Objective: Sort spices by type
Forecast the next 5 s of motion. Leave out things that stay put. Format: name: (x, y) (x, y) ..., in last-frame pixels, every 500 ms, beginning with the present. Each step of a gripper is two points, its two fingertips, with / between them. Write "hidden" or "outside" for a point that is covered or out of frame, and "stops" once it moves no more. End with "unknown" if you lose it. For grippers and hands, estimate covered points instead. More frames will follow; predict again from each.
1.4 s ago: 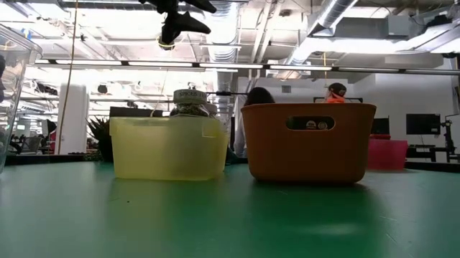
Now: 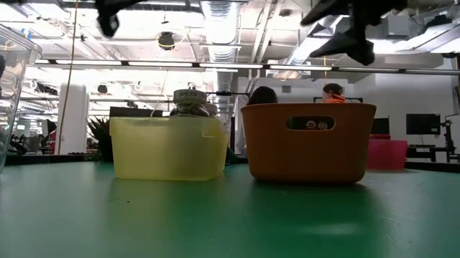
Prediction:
robot's left gripper: outside (121, 17)/outside (126, 47)/(124, 36) (126, 85)/(126, 78) stops
robot's right gripper: (298, 25)/(309, 56) (336, 22)/(335, 53) (357, 37)/(353, 68) (359, 51)/(357, 81) (359, 63)/(358, 91) stops

